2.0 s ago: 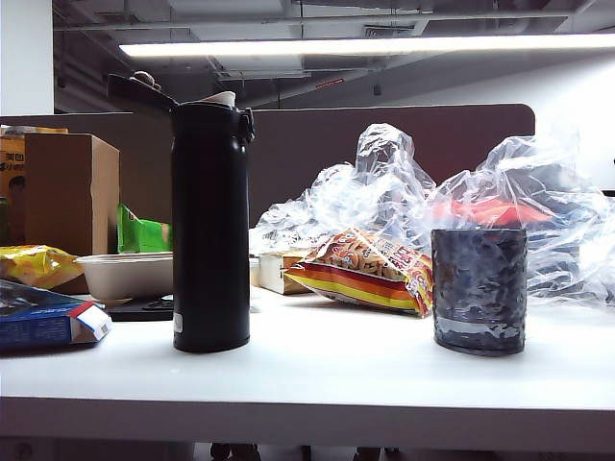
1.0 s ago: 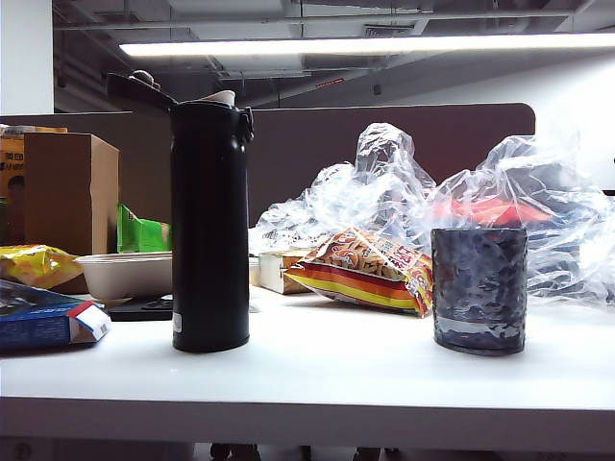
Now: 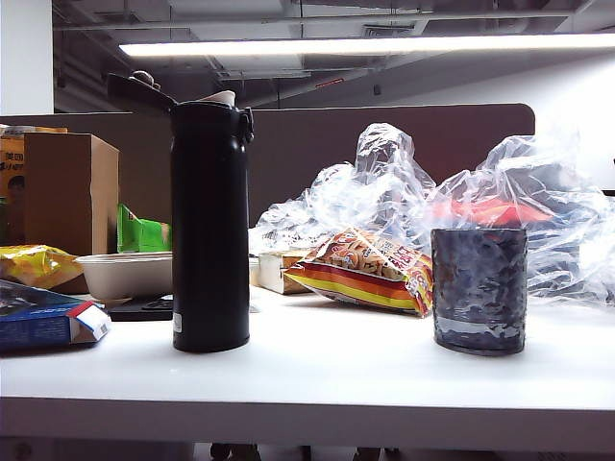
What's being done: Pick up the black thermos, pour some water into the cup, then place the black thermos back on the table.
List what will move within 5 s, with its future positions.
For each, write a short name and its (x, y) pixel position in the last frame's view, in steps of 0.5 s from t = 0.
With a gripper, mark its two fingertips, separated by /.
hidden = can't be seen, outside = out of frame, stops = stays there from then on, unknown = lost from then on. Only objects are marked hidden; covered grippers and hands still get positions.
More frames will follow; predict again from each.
black thermos: (209, 223) (209, 223) (209, 223) (209, 223) (209, 223) (209, 223) (209, 223) (212, 222) (260, 206) (324, 156) (351, 182)
robot's left gripper: outside (100, 110)/(165, 54) (130, 193)/(209, 182) (146, 212)/(226, 205) (158, 214)/(238, 206) (152, 231)/(234, 228) (161, 229)/(241, 217) (188, 231)/(267, 219) (234, 214)/(289, 214) (315, 145)/(353, 167) (355, 177)/(369, 223)
robot's right gripper: outside outside outside outside/(559, 28) (489, 15)/(565, 49) (494, 29)/(570, 62) (504, 64)/(582, 93) (502, 65)/(581, 92) (516, 55)/(596, 63) (552, 47)/outside (544, 105)/outside

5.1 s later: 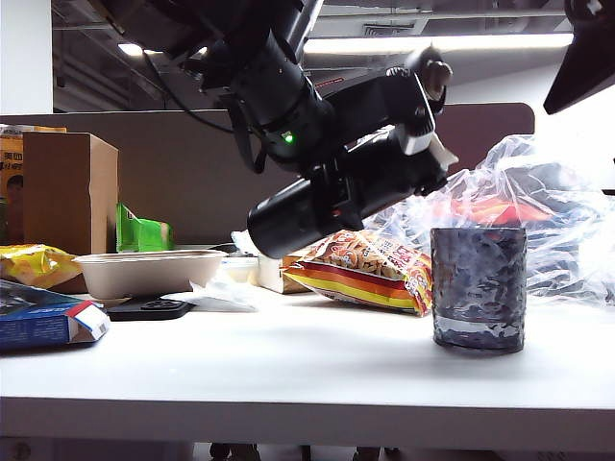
black thermos: (354, 185) (364, 185) (367, 179) (365, 165) (371, 154) (374, 154) (375, 145) (374, 145) (373, 144) (363, 132) (339, 101)
robot's left gripper: (353, 177)/(364, 224) (368, 175)/(365, 228) (365, 170)/(374, 220) (363, 155)/(358, 208) (380, 129)/(365, 183) (382, 129)/(365, 182) (383, 118)/(367, 173) (387, 116)/(370, 171) (354, 136)/(390, 168) (364, 143)/(416, 139) (326, 113)/(378, 111)
robot's right gripper: (546, 111)/outside (549, 122)/outside (551, 127)/outside (550, 127)/outside (549, 143)/outside (552, 147)/outside (557, 153)/outside (558, 155)/outside (554, 152)/outside (573, 79)/outside (594, 91)/(594, 91)

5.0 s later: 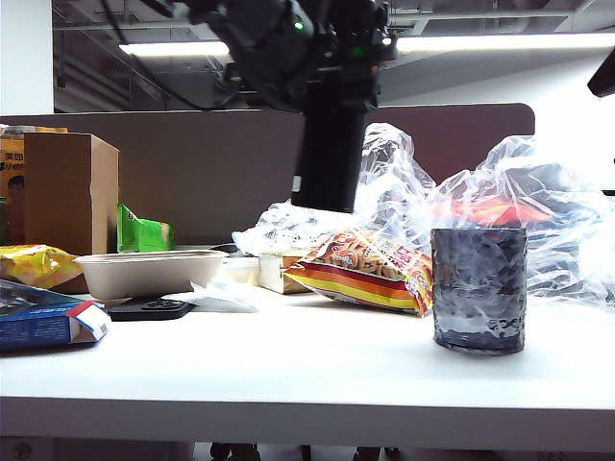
black thermos: (338, 101) (252, 150) (224, 216) (235, 222) (261, 222) stops
robot's left gripper: (324, 112)/(376, 110) (234, 160)/(288, 155) (210, 219)/(263, 218) (214, 230)/(283, 221) (226, 230)/(296, 215) (174, 124)/(189, 114) outside outside (34, 151)/(37, 149) (28, 183)/(30, 181) (23, 201)/(26, 199)
robot's right gripper: (594, 90)/(594, 90) (588, 82)/(588, 82) (587, 83)/(587, 83) (588, 84)/(588, 84) (595, 94)/(595, 94) outside outside outside outside outside outside

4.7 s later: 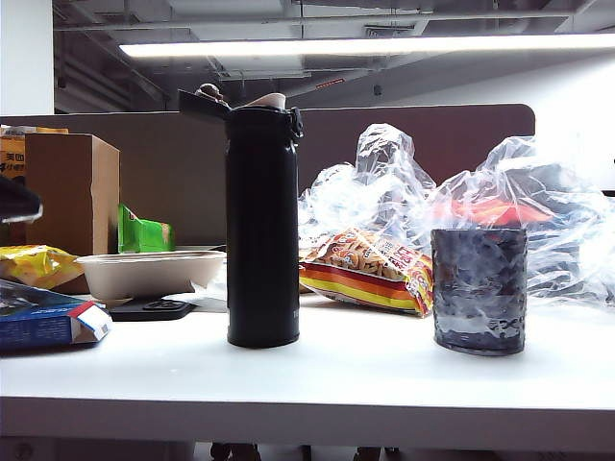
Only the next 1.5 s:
robot's left gripper: (24, 197)/(27, 196) (19, 199)/(22, 197) outside outside

